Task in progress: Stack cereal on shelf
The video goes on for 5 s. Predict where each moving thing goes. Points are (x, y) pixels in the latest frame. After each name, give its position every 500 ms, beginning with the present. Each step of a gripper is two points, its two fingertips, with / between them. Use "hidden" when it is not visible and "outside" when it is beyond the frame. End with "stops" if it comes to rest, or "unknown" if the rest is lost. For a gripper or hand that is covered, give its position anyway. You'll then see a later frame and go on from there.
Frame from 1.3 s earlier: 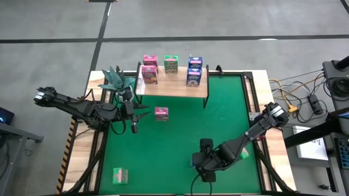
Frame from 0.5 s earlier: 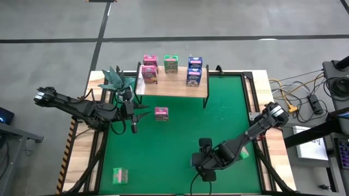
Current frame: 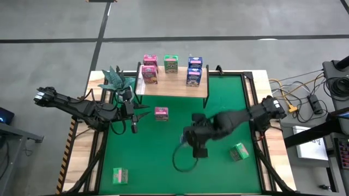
blue cereal box: (187, 140) (189, 123) (190, 105) (192, 88) (191, 87) stops
robot's right gripper: (190, 141)/(190, 134) (189, 100)/(189, 94) (193, 90)/(194, 84) (193, 88)/(194, 82) (193, 87)/(194, 81) (193, 88)/(194, 82) (192, 88)/(193, 82) (192, 88)/(193, 82) (192, 89)/(193, 81) (191, 86)/(193, 77) (191, 90)/(191, 84)

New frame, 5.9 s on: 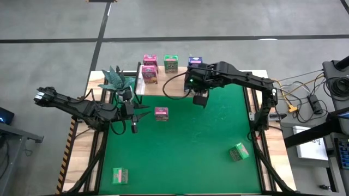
robot's left gripper: (150, 107)/(151, 110) (150, 107)/(151, 110) (150, 107)/(151, 110) (150, 107)/(151, 110) (155, 108)/(156, 112) (164, 103)/(166, 106) (173, 93)/(173, 93) (179, 85)/(179, 85) (184, 84)/(184, 84) stops
robot's right gripper: (195, 87)/(195, 87) (198, 86)/(198, 86) (199, 84)/(199, 84) (198, 84)/(198, 84) (206, 84)/(206, 84) (204, 84)/(204, 84) (204, 84)/(204, 84) (204, 82)/(204, 82) (202, 84)/(202, 84) stops

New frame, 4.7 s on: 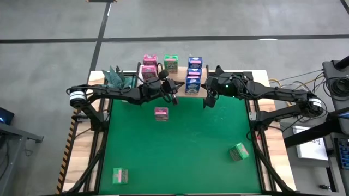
robot's left gripper: (184, 82)/(184, 82) (185, 82)/(185, 82) (185, 82)/(185, 82) (185, 81)/(185, 81) (184, 81)/(184, 81) (179, 97)/(179, 97) (163, 120)/(163, 120) stops
robot's right gripper: (200, 85)/(200, 85) (200, 85)/(200, 85) (201, 85)/(201, 85) (201, 85)/(201, 85) (202, 84)/(202, 84) (204, 98)/(204, 98) (202, 125)/(202, 125) (234, 142)/(234, 142) (243, 155)/(244, 154) (238, 154)/(246, 149) (236, 154)/(244, 149)

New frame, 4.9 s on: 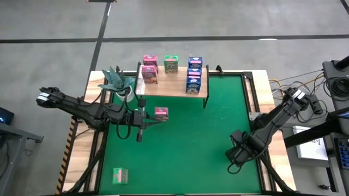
green cereal box: (239, 152) (237, 151) (221, 136) (196, 113) (171, 89) (168, 82) (170, 80) hidden hidden hidden (176, 80)
robot's left gripper: (161, 121)/(161, 121) (161, 121)/(161, 121) (155, 118)/(155, 118) (147, 111)/(147, 111) (142, 109)/(142, 109) (143, 109)/(143, 109) stops
robot's right gripper: (236, 154)/(244, 149) (237, 155)/(241, 152) (225, 149)/(228, 147) (193, 127)/(195, 123) (170, 95)/(172, 91) (172, 76)/(174, 72) (172, 82)/(173, 78) (172, 83)/(173, 76) (169, 81)/(170, 74) (169, 78)/(170, 71) (182, 94)/(183, 91)

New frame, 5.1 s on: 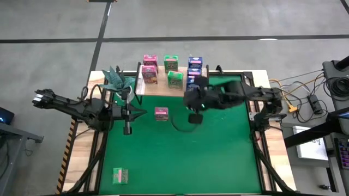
robot's left gripper: (147, 111)/(147, 111) (160, 110)/(160, 110) (167, 93)/(167, 96) (176, 73)/(175, 83) (180, 69)/(179, 78) (179, 72)/(178, 80) (178, 74)/(177, 79) (173, 68)/(173, 74) stops
robot's right gripper: (184, 100)/(185, 97) (191, 111)/(191, 109) (198, 112)/(198, 111) (206, 113)/(206, 112) stops

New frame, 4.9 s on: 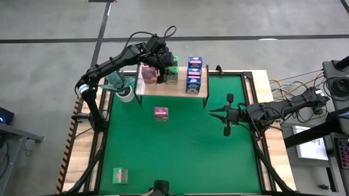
robot's left gripper: (174, 68)/(174, 73) (174, 67)/(174, 73) (173, 69)/(173, 76) (165, 100)/(164, 108) (158, 113)/(158, 121) (162, 109)/(163, 116) (162, 106)/(162, 116) (161, 105)/(162, 115) stops

